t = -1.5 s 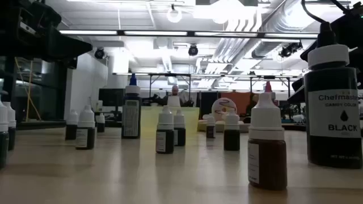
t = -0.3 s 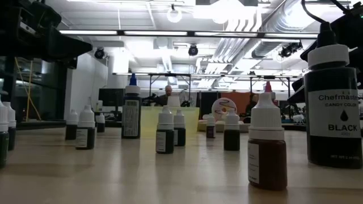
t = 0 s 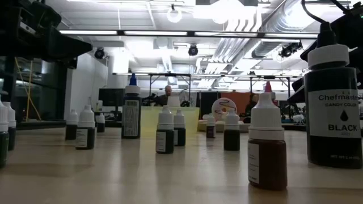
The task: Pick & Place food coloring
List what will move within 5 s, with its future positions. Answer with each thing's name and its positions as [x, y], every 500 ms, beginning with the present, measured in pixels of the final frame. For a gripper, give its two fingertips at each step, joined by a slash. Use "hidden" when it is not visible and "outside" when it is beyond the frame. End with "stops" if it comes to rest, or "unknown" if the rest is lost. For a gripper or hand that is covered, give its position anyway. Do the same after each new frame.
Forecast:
left gripper: [92, 46]/[91, 49] [92, 46]/[91, 49] [92, 46]/[91, 49] [92, 46]/[91, 49] [92, 46]/[91, 49] [93, 48]/[92, 50] [93, 36]/[93, 39] [101, 17]/[100, 19] [110, 20]/[108, 22] [117, 38]/[116, 40] [124, 58]/[124, 59]

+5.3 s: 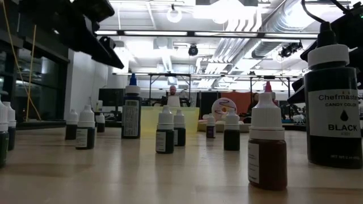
blue-tipped food coloring bottle: [132, 107] [132, 107] [132, 107] [132, 107] [132, 107] [132, 107] [132, 107] [133, 107] [127, 82] [144, 51] [157, 39]
left gripper: [122, 67]/[123, 67] [119, 80]/[132, 83] [122, 83]/[135, 87] [125, 87]/[139, 90] [129, 89]/[142, 92] [130, 91]/[142, 94] [130, 94]/[141, 96] [131, 95]/[138, 96] [126, 68]/[134, 69] [141, 38]/[147, 39] [153, 28]/[158, 29]

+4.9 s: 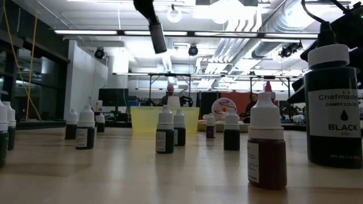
blue-tipped food coloring bottle: [157, 33] [158, 65] [158, 87] [155, 101] [153, 108] [154, 112] stops
left gripper: [152, 22]/[157, 22] [154, 56]/[160, 56] [154, 78]/[160, 78] [151, 91]/[158, 91] [148, 101]/[157, 101] [149, 105]/[159, 105] [151, 98]/[162, 97] [152, 75]/[163, 74] [138, 40]/[146, 38] [106, 54]/[109, 54] [89, 91]/[91, 90]

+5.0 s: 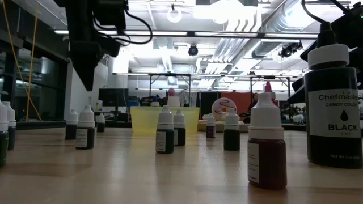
small white-capped food coloring bottle: [101, 123] [101, 123] [101, 123] [101, 123] [101, 123] [101, 123] [101, 123] [101, 100] [118, 64] [138, 26] [161, 57]
left gripper: [89, 91]/[91, 90] [94, 101]/[96, 101] [99, 112]/[101, 111] [102, 119]/[104, 118] [102, 122]/[104, 121] [100, 122]/[103, 122] [99, 122]/[102, 122] [100, 99]/[103, 98] [116, 62]/[119, 62] [134, 24]/[138, 24] [159, 56]/[162, 55]

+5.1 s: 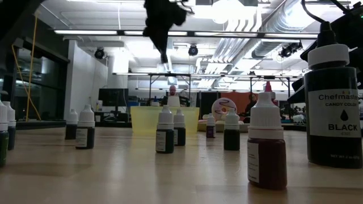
small white-capped food coloring bottle: [165, 63] [174, 91] hidden hidden hidden [157, 109] hidden hidden hidden hidden hidden
left gripper: [163, 63]/[167, 62] [171, 91]/[176, 90] [176, 107]/[181, 106] [180, 116]/[185, 115] [167, 115]/[171, 115] [157, 109]/[162, 109] [149, 114]/[154, 114] [148, 117]/[153, 117] [148, 119]/[154, 119] [149, 118]/[155, 118] [150, 104]/[156, 104]

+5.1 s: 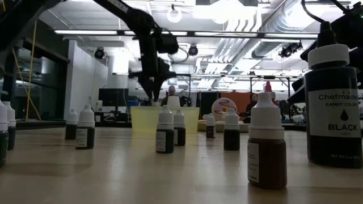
left gripper: [150, 100]/[156, 101] [127, 73]/[132, 73] [104, 45]/[108, 45] [84, 46]/[87, 45] [69, 78]/[74, 78] [69, 98]/[73, 98] [67, 103]/[72, 103] [67, 109]/[73, 109] [71, 116]/[79, 115] stops

